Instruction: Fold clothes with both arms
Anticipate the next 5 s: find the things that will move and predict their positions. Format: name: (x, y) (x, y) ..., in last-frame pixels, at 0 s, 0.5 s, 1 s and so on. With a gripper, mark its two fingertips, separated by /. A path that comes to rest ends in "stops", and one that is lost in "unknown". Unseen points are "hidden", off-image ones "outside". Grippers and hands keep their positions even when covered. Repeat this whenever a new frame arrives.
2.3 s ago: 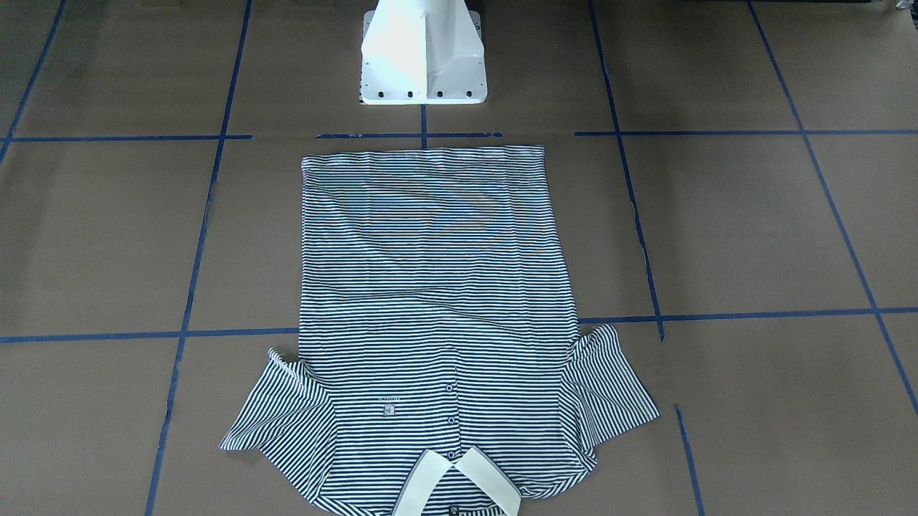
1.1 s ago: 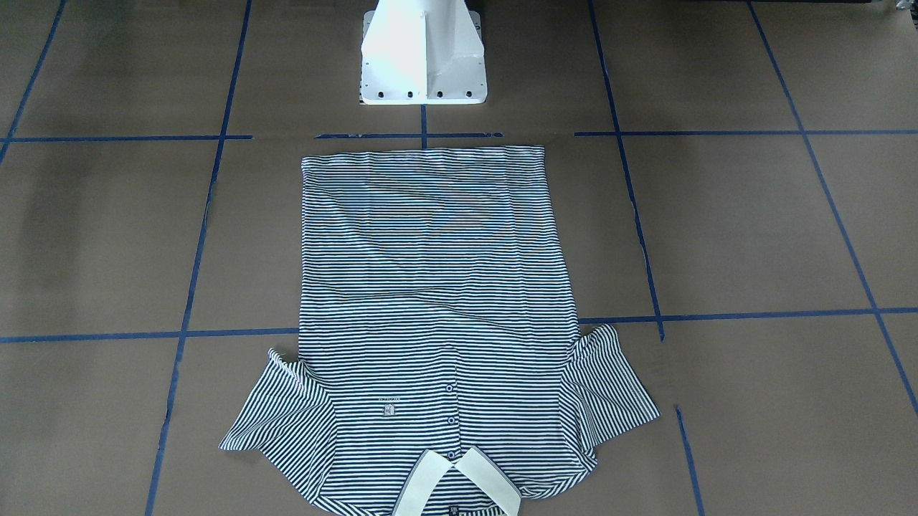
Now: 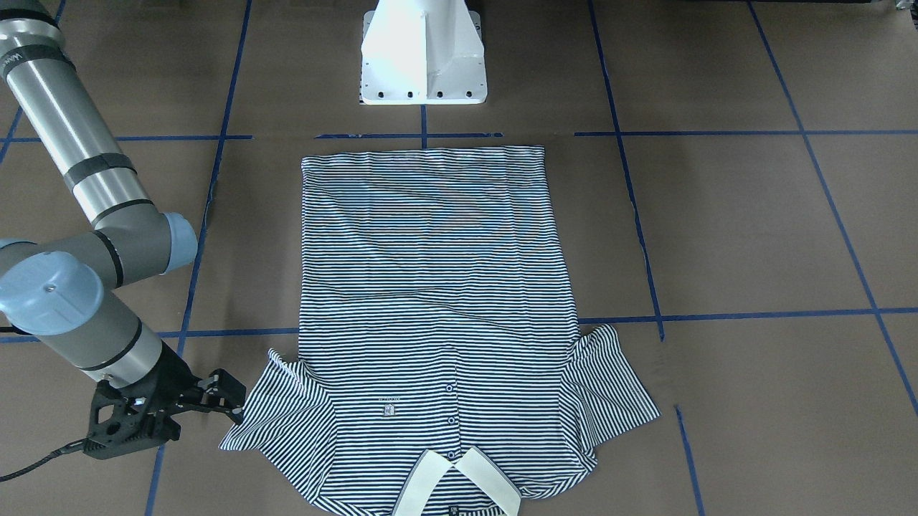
robot's left gripper: outside outside outside outside outside outside outside outside outside (853, 313)/(789, 300) (706, 357)/(653, 363)
robot's right gripper: (238, 419)/(179, 433) (265, 431)/(209, 445) (257, 438)/(222, 447) (248, 442)/(246, 443) (265, 436)/(264, 437) (309, 403)/(308, 403) (370, 394)/(369, 394) (391, 421)/(390, 422) (418, 410)/(381, 417) (376, 350)/(316, 357) (268, 282)/(204, 291)

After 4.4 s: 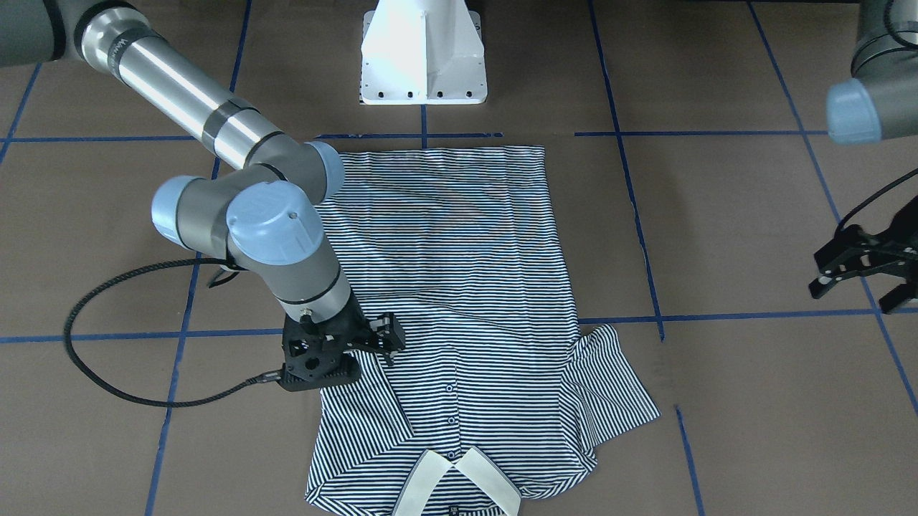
robot's left gripper: (883, 310)/(816, 295) (719, 348)/(665, 352) (681, 394)/(631, 402) (677, 408)/(629, 416) (671, 414)/(629, 420) (656, 421)/(641, 423) (639, 422)/(638, 422) (586, 394)/(585, 394) (494, 399)/(493, 399) (497, 405)/(473, 410) (523, 338)/(471, 343)
robot's right gripper: (390, 362)/(331, 371) (283, 289)/(219, 296) (232, 268)/(169, 282) (232, 270)/(168, 283) (233, 271)/(170, 284) (232, 272)/(169, 284) (231, 274)/(168, 286) (229, 275)/(166, 287) (227, 276)/(164, 287) (226, 277)/(163, 288) (224, 267)/(162, 275)

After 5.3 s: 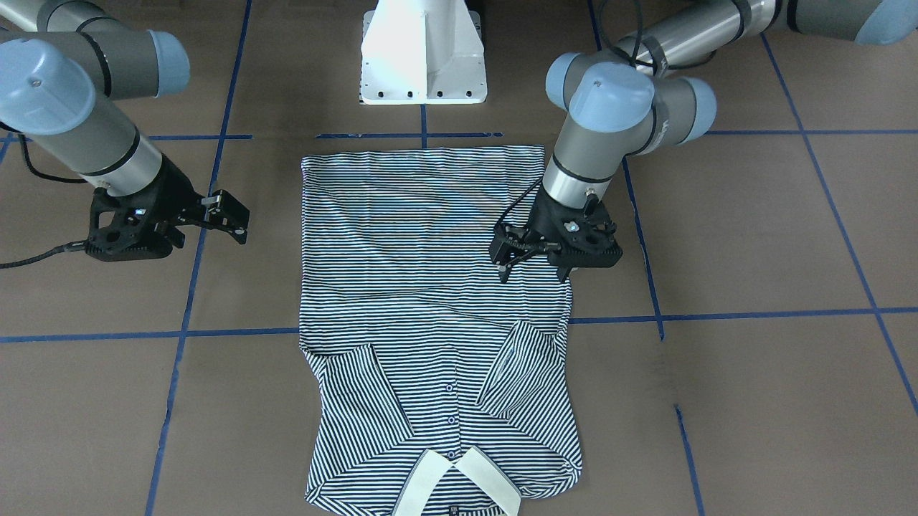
robot's left gripper: (556, 283)/(503, 283) (607, 219)/(555, 214) (613, 217)/(561, 212) (613, 218)/(561, 213) (613, 218)/(561, 213) (611, 217)/(560, 212) (597, 183)/(550, 183) (552, 136)/(513, 145) (552, 139)/(517, 150) (552, 143)/(519, 153) (554, 146)/(522, 157)
robot's right gripper: (243, 240)/(186, 244) (297, 196)/(251, 196) (325, 170)/(281, 166) (327, 164)/(285, 161) (321, 165)/(296, 163) (311, 162)/(310, 162) (310, 157)/(309, 157) stops

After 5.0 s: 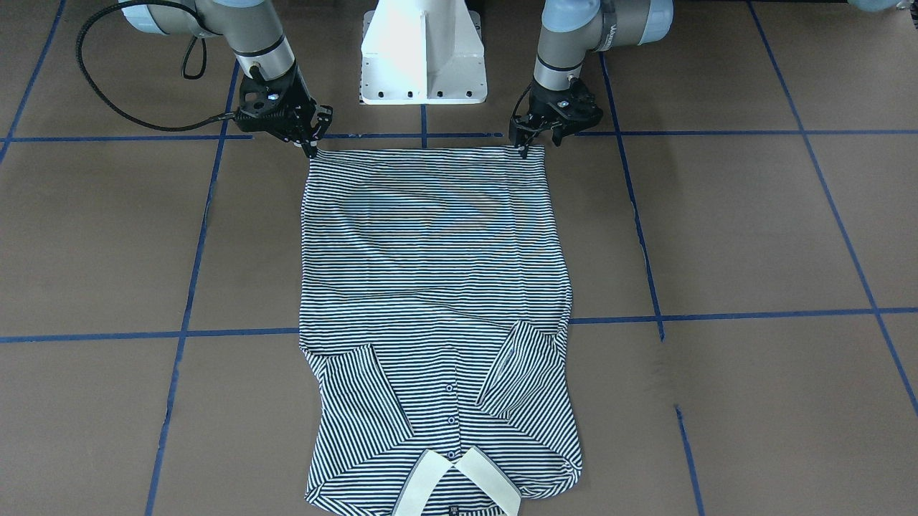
striped polo shirt: (438, 331) (438, 330) (437, 327) (436, 319) (431, 272) (428, 239) (431, 260) (435, 281) (437, 296) stops
robot's left gripper: (554, 146)/(522, 157) (550, 149)/(526, 158) (535, 153)/(534, 153) (532, 142)/(530, 142) (516, 83)/(515, 84) (505, 35)/(503, 35) (518, 84)/(516, 84) (539, 172)/(537, 172) (578, 249)/(576, 249) (594, 293)/(592, 293) (591, 303)/(590, 303)
robot's right gripper: (314, 155)/(313, 155) (314, 155)/(313, 155) (313, 155)/(312, 155) (311, 143)/(310, 143) (295, 90)/(294, 90) (282, 64)/(281, 65) (300, 148)/(299, 148) (291, 253)/(290, 253) (311, 319)/(310, 319) (310, 374)/(309, 374) (311, 388)/(310, 389)

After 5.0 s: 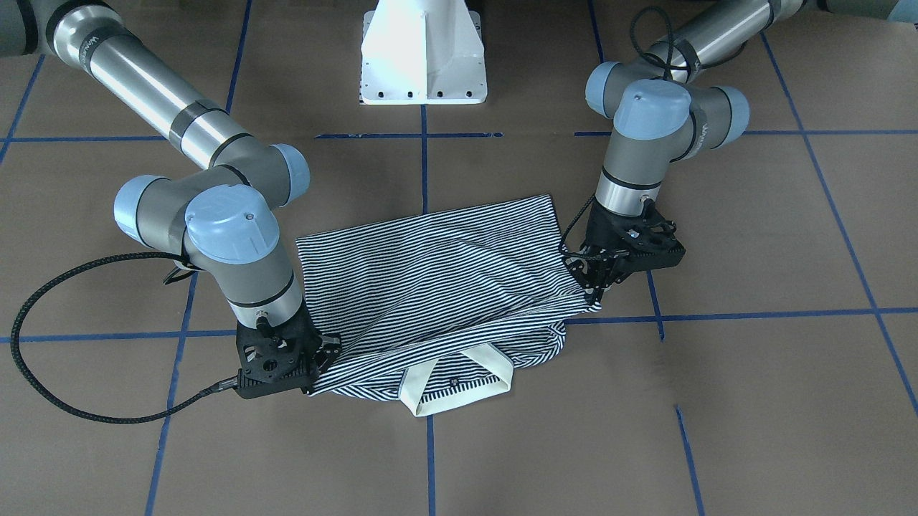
striped polo shirt: (435, 301) (435, 302) (436, 302) (436, 302) (436, 302) (436, 302) (436, 302) (436, 302) (436, 302) (420, 293) (396, 271)
robot's left gripper: (592, 303)/(590, 303) (584, 305)/(583, 305) (585, 305)/(581, 306) (604, 298)/(563, 305) (604, 286)/(553, 293) (601, 280)/(551, 285) stops
robot's right gripper: (311, 388)/(309, 388) (316, 387)/(315, 388) (317, 385)/(312, 386) (332, 366)/(286, 379) (327, 294)/(274, 312) (333, 253)/(285, 268) (329, 246)/(282, 259) (321, 247)/(300, 253) (311, 247)/(310, 247) (293, 236)/(293, 236) (265, 181)/(264, 181)

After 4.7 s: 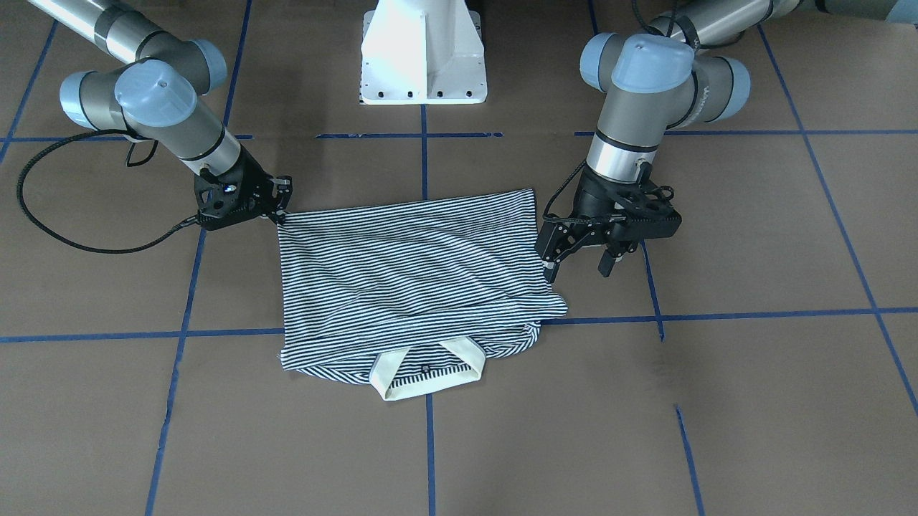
striped polo shirt: (413, 290) (384, 258) (355, 227) (325, 196) (321, 192) (321, 192) (322, 193) (323, 195) (324, 197) (342, 212) (381, 245)
robot's left gripper: (600, 276)/(549, 281) (599, 272)/(548, 276) (589, 260)/(538, 263) (536, 206)/(491, 211) (477, 144)/(441, 155) (467, 145)/(433, 156) (462, 142)/(432, 153) (450, 148)/(440, 152) (447, 152)/(446, 152) (468, 191)/(467, 191) (508, 284)/(507, 284)
robot's right gripper: (282, 219)/(281, 219) (250, 144)/(250, 144) (230, 89)/(227, 91) (263, 107)/(234, 120) (276, 134)/(229, 154) (272, 144)/(223, 162) (270, 145)/(221, 162) (269, 144)/(219, 162) (267, 144)/(218, 161) (261, 143)/(211, 160) (259, 143)/(209, 161)

